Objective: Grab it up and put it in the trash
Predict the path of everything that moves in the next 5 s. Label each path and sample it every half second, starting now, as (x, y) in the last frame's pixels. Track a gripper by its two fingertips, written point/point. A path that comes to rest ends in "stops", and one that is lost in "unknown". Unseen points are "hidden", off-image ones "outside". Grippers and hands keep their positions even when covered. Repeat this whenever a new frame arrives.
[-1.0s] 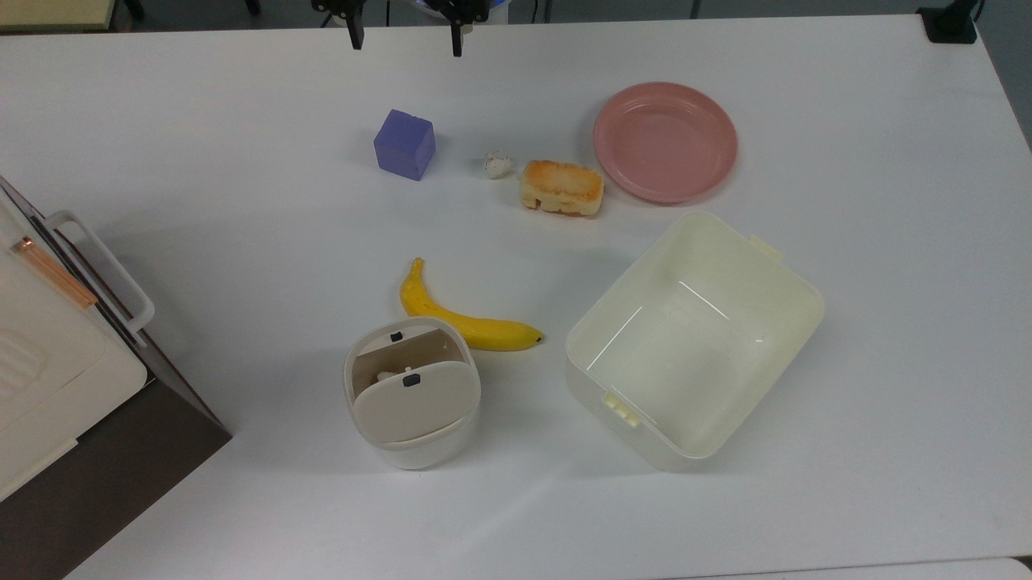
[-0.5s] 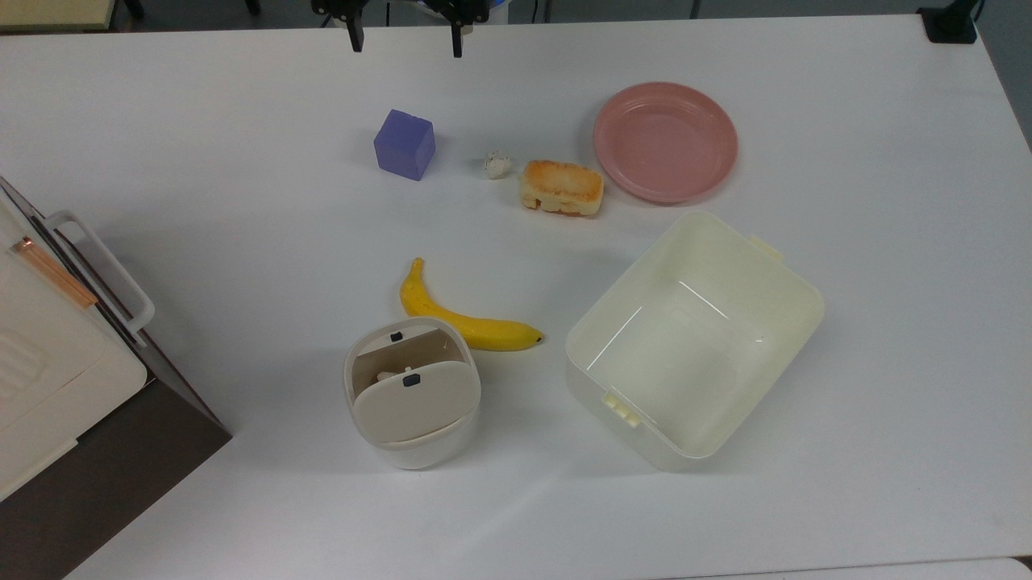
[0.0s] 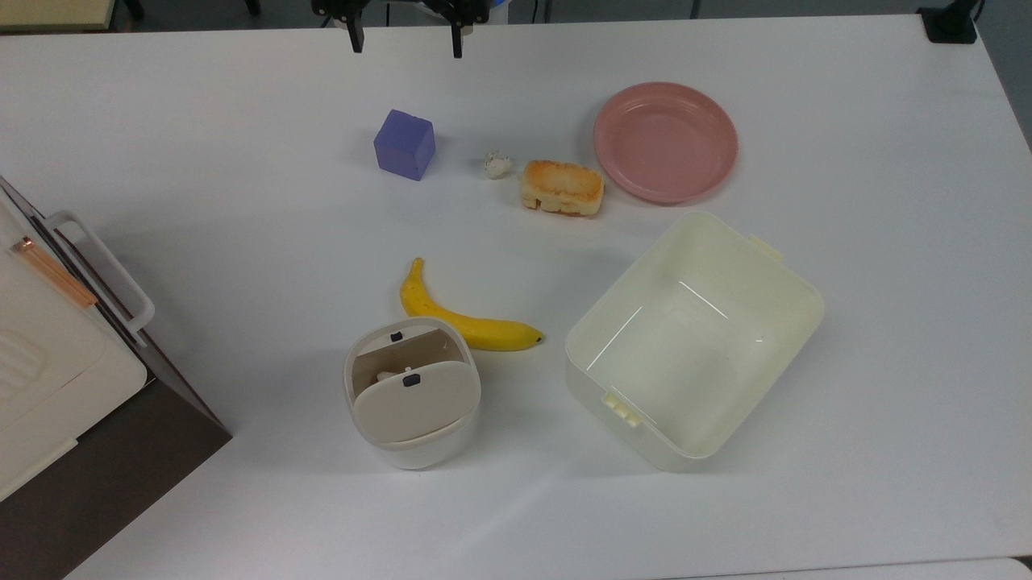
gripper: (363, 48)/(453, 52) (363, 50)/(452, 54) (372, 68)/(458, 71) (390, 80)/(473, 81) (396, 86)/(477, 86) (398, 86)/(477, 85) (404, 97)/(480, 85) (428, 116)/(486, 88) (443, 148)/(487, 113) (452, 158)/(492, 121) (464, 167)/(500, 130)

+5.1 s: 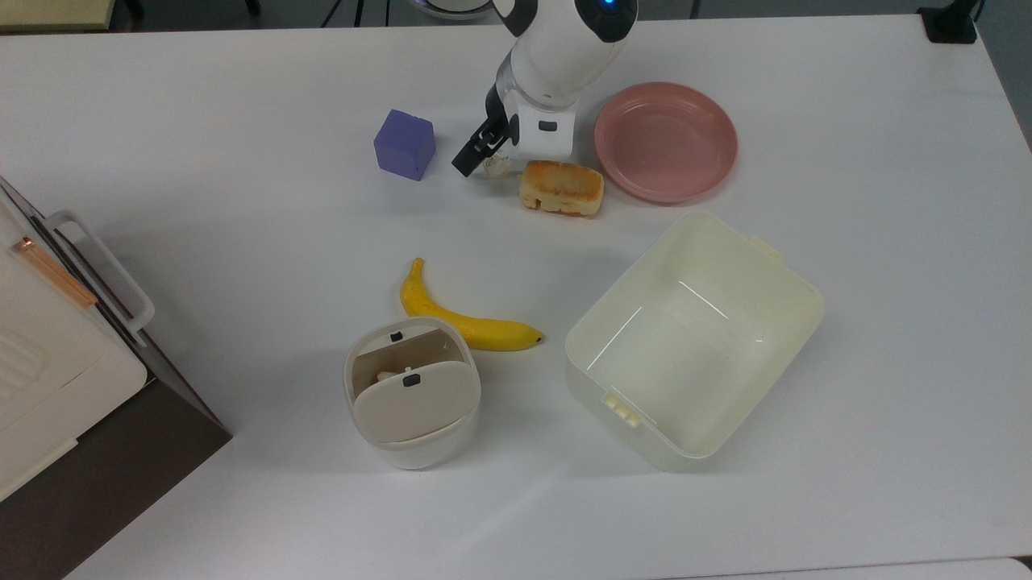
crumpled white paper ball: (498, 164) (498, 164) (498, 164) (503, 172) (500, 182) (461, 198) (433, 239) (413, 292) (392, 314) hidden hidden
gripper: (464, 167)/(500, 130) (465, 169)/(499, 136) (474, 167)/(497, 145) (487, 160)/(488, 158) (488, 167)/(489, 166) (449, 182)/(451, 181) (444, 230)/(446, 230) (429, 286)/(431, 287) (404, 308)/(414, 314) (381, 286)/(451, 324) (378, 205)/(466, 224)

